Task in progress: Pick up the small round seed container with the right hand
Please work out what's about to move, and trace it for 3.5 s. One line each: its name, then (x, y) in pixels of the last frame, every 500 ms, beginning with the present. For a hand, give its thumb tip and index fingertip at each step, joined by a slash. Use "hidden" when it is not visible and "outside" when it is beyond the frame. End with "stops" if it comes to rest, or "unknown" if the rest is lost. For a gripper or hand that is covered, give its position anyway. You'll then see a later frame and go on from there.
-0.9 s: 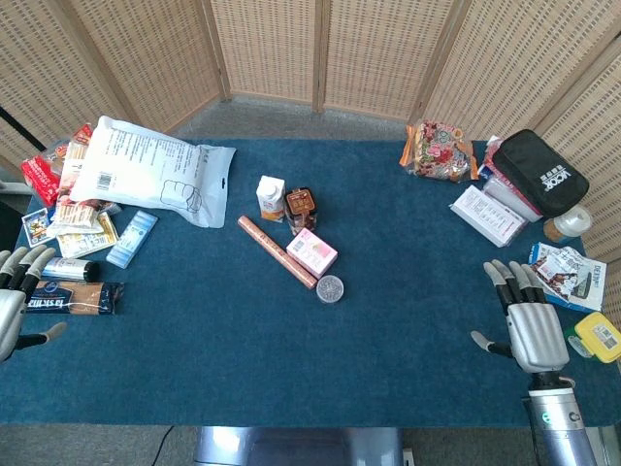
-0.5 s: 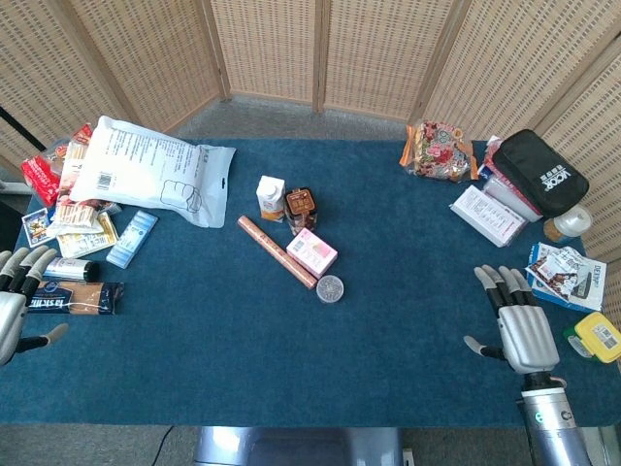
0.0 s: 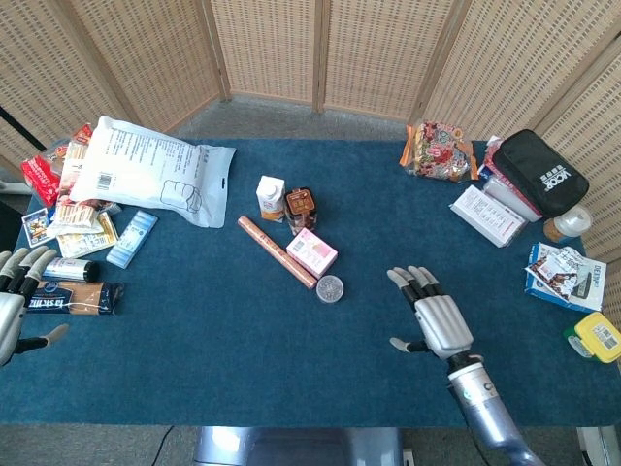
small round seed container: (330, 289) (330, 289) (330, 289) (330, 289) (328, 292) (329, 293) (334, 278) (333, 264)
right hand: (391, 340)/(389, 272) (349, 326)/(346, 264) (341, 317)/(342, 255) (331, 313)/(339, 252) (323, 311)/(336, 252) (322, 309)/(335, 257) (325, 295)/(338, 247) (322, 282)/(337, 229)

